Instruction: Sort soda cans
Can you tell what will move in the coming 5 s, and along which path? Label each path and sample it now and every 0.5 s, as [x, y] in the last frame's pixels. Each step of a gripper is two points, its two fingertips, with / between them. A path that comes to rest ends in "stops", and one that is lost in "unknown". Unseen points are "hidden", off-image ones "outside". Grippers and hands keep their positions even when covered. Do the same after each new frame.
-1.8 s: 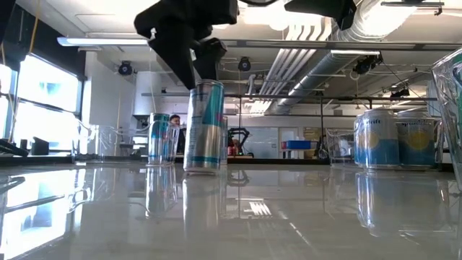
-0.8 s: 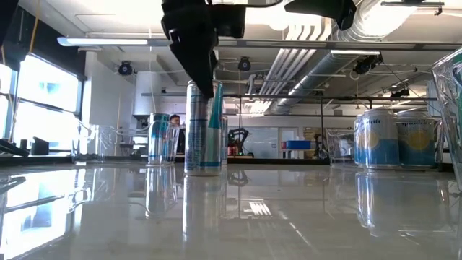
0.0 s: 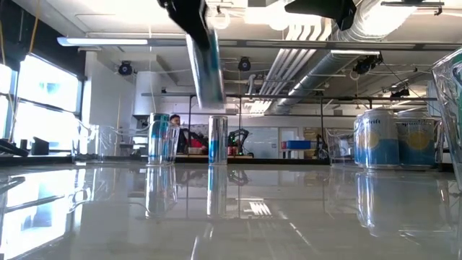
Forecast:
slim silver and teal can: [206, 70] [171, 83] [158, 104] [154, 124] [155, 128] [155, 131] [155, 135] stops
robot's left gripper: [212, 51]/[209, 52] [163, 62]/[164, 62] [165, 91]/[162, 90] [165, 112]/[159, 110] [164, 114]/[161, 112] [161, 121]/[158, 120] [161, 122]/[158, 121] [152, 116]/[148, 115] [182, 80]/[183, 79] [214, 110]/[217, 110] [217, 124]/[221, 124]
robot's right gripper: outside/[285, 9] outside/[285, 8] outside/[286, 10] outside/[286, 10] outside/[286, 10] outside/[288, 8] outside/[289, 9] outside/[289, 9] outside/[288, 10] outside/[282, 19] outside/[279, 25]

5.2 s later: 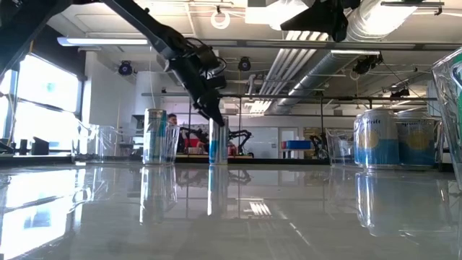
slim silver and teal can: [219, 140] [215, 111] [170, 84] [141, 97] [137, 128] [137, 136] stops
robot's left gripper: [219, 125]/[223, 125] [223, 109]/[227, 109] [170, 52]/[177, 53] [136, 92]/[146, 92] [137, 116]/[147, 115] [137, 121]/[149, 120] [136, 119]/[149, 118] [146, 78]/[155, 72] [173, 12]/outside outside outside
robot's right gripper: outside/[280, 26] outside/[282, 25] [279, 4]/[284, 30] outside/[287, 24] outside/[287, 25] outside/[287, 24] outside/[286, 23] outside/[286, 23] outside/[286, 22] outside/[286, 21] outside/[286, 20]

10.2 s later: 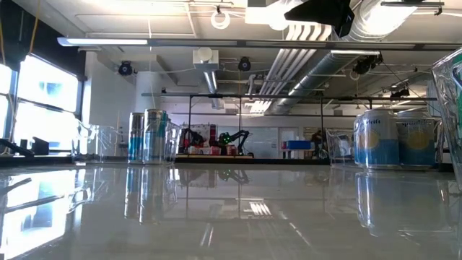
slim teal can with red logo: hidden hidden hidden [97, 53] [119, 64] [127, 95] [131, 118] [131, 136] stops
robot's left gripper: outside outside outside [89, 30]/[80, 18] [114, 46]/[124, 45] [122, 84]/[132, 85] [131, 104]/[143, 104] [126, 120]/[140, 119] [127, 120]/[140, 118] [125, 92]/[137, 88] [133, 41]/[136, 30]
robot's right gripper: outside/[285, 16] outside/[285, 16] outside/[285, 16] outside/[285, 16] outside/[282, 18] outside/[278, 25] outside/[278, 24] outside/[278, 24] outside/[278, 24] [278, 11]/[283, 37] outside/[335, 11]

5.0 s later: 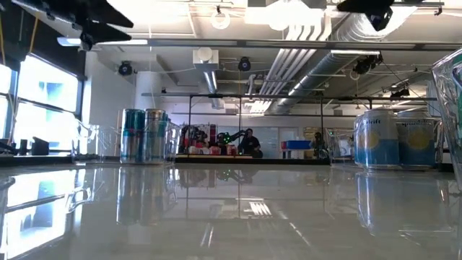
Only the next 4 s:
robot's left gripper: [133, 41]/[136, 30] [141, 40]/[140, 33] [133, 46]/[133, 46] [125, 56]/[125, 56] [121, 62]/[121, 62] [122, 67]/[122, 67] [120, 61]/[120, 61] stops
robot's right gripper: outside/[335, 11] outside [358, 18]/[358, 18] [362, 50]/[362, 50] [362, 68]/[362, 68] [364, 79]/[364, 79] [372, 72]/[372, 72] [377, 66]/[377, 66] [377, 66]/[377, 66]

